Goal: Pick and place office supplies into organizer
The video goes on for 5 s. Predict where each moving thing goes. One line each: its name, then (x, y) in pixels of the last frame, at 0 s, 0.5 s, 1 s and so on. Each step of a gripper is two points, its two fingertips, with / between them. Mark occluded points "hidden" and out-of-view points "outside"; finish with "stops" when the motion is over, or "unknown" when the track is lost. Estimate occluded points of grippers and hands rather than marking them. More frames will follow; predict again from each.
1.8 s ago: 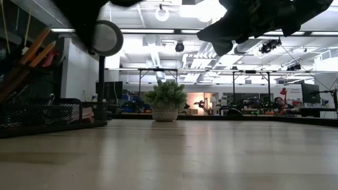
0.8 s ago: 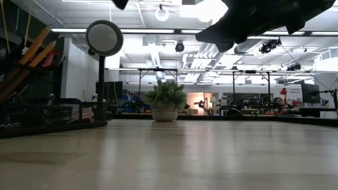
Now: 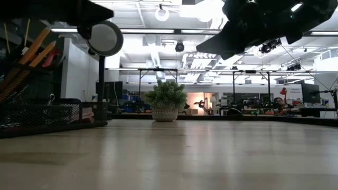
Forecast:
robot's left gripper: (114, 14)/(114, 14) (98, 21)/(98, 21) (93, 28)/(93, 28) (89, 41)/(89, 41) (82, 38)/(82, 38) (83, 52)/(83, 52) (84, 52)/(84, 52) (87, 52)/(87, 52) stops
robot's right gripper: (196, 49)/(196, 49) (196, 49)/(196, 49) (196, 49)/(196, 49) (196, 50)/(196, 50) (189, 60)/(189, 60) (189, 58)/(189, 58) (220, 46)/(220, 46) (243, 44)/(243, 44) (257, 35)/(257, 35) (265, 35)/(265, 35) (268, 31)/(268, 31)

